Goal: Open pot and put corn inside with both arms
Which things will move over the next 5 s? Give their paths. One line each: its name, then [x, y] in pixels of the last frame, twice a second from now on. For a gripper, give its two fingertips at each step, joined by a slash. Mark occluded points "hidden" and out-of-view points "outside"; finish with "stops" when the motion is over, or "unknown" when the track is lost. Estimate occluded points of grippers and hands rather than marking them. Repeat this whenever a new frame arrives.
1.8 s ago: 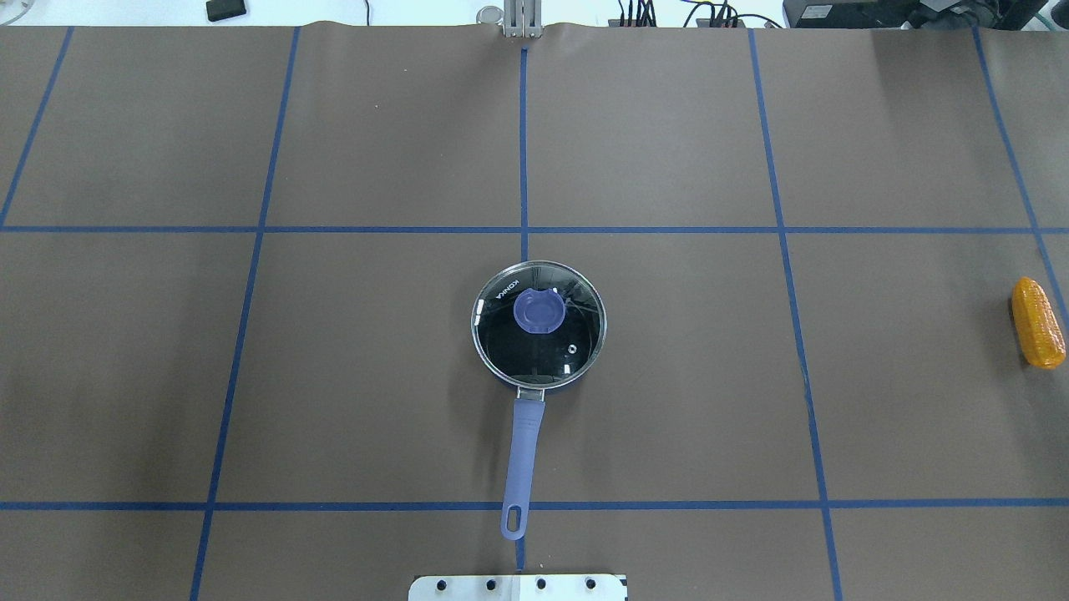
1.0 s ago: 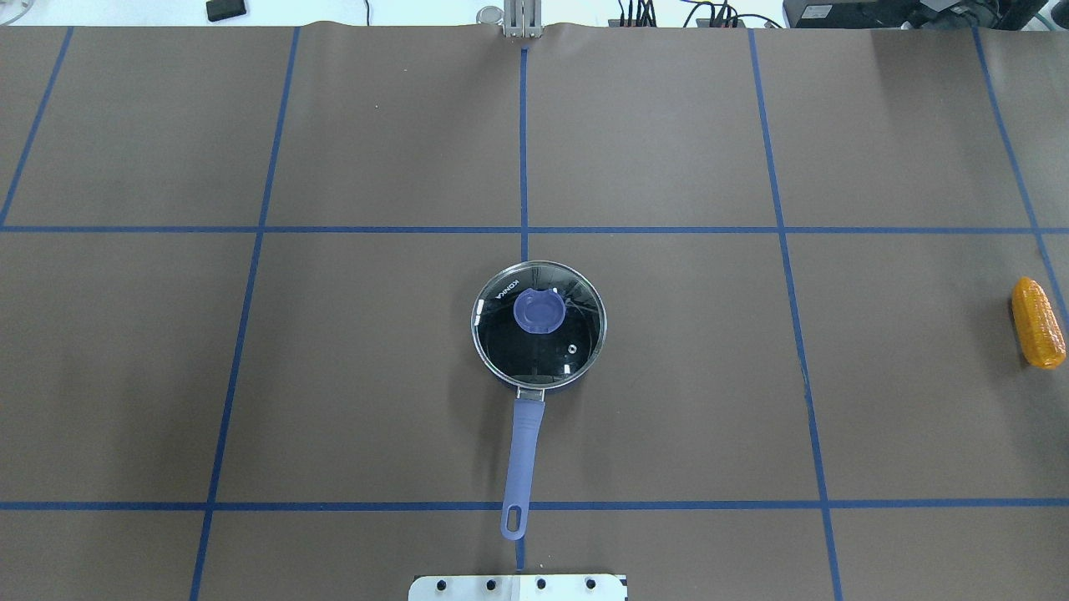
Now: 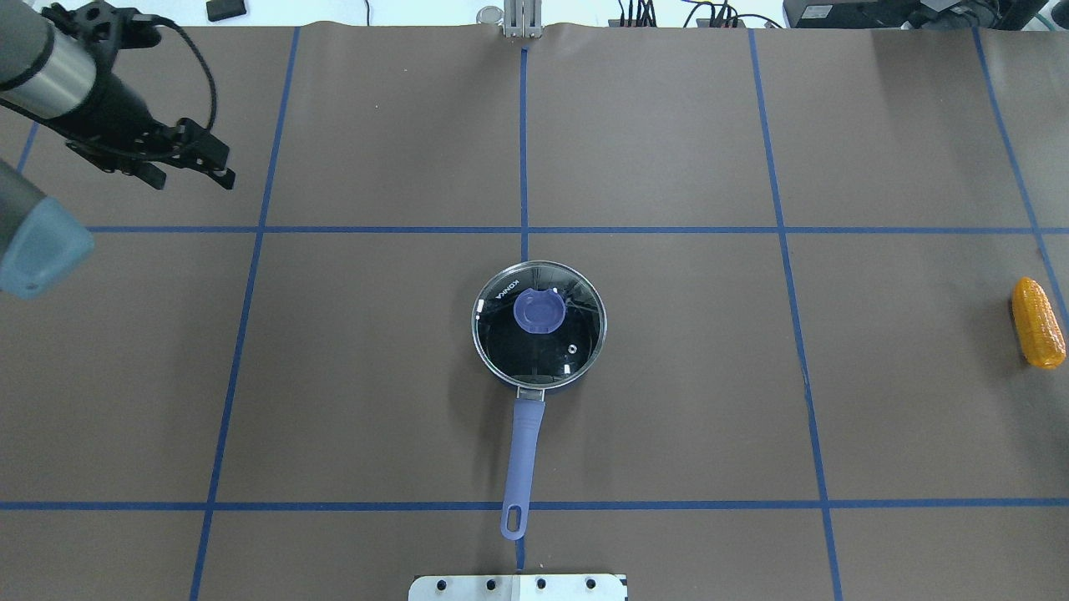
glass lid with blue knob: [538, 324] [538, 324] [538, 324] [538, 324] [538, 324] [544, 324] [550, 322] [550, 321] [504, 276] [447, 233] [372, 200]
robot's left gripper: [162, 181]/[226, 182] [310, 213]/[384, 217] [418, 258]/[491, 257] [486, 298]/[556, 298] [511, 312]/[580, 312] [518, 315]/[582, 314] [526, 315]/[576, 314] [527, 312]/[575, 311] [507, 267]/[558, 265] [414, 215]/[466, 214] [332, 180]/[384, 182]
robot's right gripper: outside outside outside outside outside outside outside outside [1067, 293]/outside [1056, 325]/outside [1040, 340]/outside

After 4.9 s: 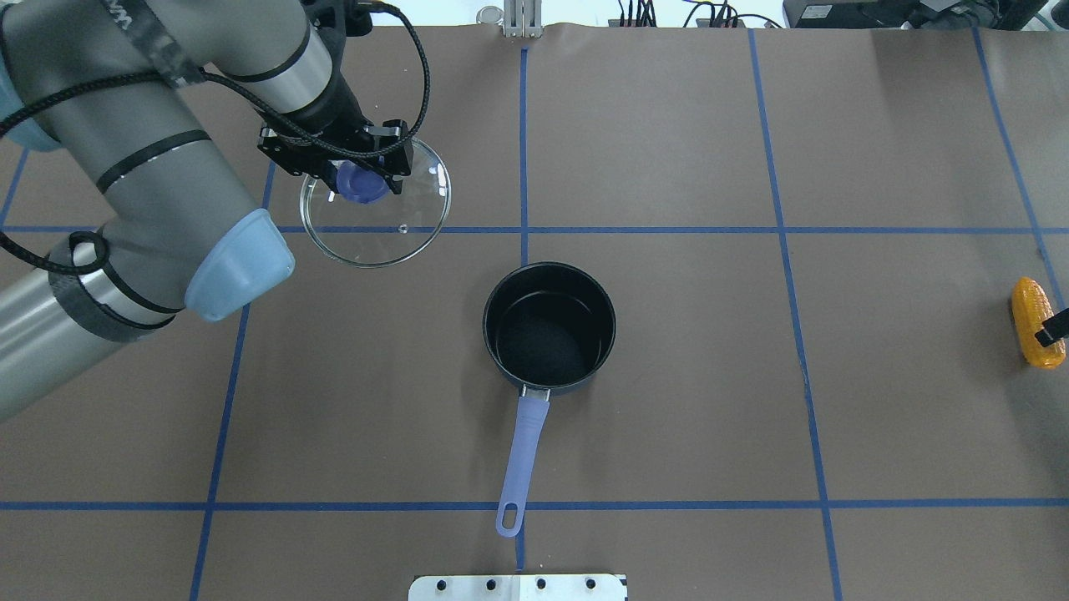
glass lid with blue knob: [376, 200] [355, 197] [334, 194] [316, 192] [289, 197] [261, 202] [221, 227] [189, 251] [182, 266] [178, 273] [174, 276]
yellow corn cob: [1037, 322] [1037, 320] [1036, 319] [1034, 315] [957, 290] [872, 264] [740, 278] [626, 296] [571, 318] [550, 320] [558, 318]
robot's left gripper: [343, 186]/[396, 187] [294, 170]/[348, 174] [289, 170]/[342, 174] [282, 174]/[335, 178] [271, 177]/[325, 182] [228, 181]/[280, 190] [180, 202]/[229, 214] [154, 239]/[198, 251] [149, 253]/[190, 265] stops
robot's right gripper: [1042, 339]/outside [1033, 344]/outside [1026, 346]/outside [1019, 327]/[1042, 319] [979, 291]/[1002, 284] [858, 276]/[880, 270] [718, 287]/[740, 282] [600, 312]/[626, 308] [543, 351]/[571, 345] [533, 332]/[560, 325] [533, 324]/[562, 317]

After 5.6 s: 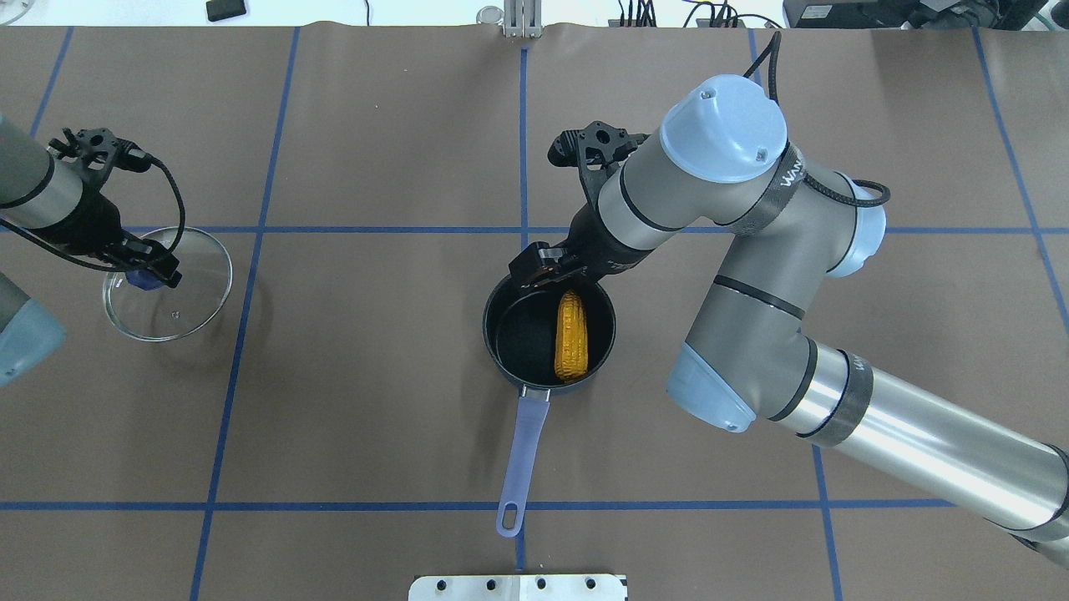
glass lid with blue knob: [167, 284] [173, 284] [182, 282] [186, 283] stops
robot's left gripper: [136, 269]/[174, 280] [143, 268]/[181, 279] [153, 267]/[190, 277] [154, 267]/[192, 278] [138, 252]/[191, 267] [42, 201]/[98, 216] outside outside stops
robot's right gripper: [523, 290]/[585, 278] [530, 284]/[592, 273] [535, 282]/[597, 271] [546, 268]/[608, 259] [571, 239]/[633, 235] [653, 195]/[714, 195] [726, 180]/[784, 176] [862, 174]/[922, 167] [1000, 144]/[1066, 136] outside outside

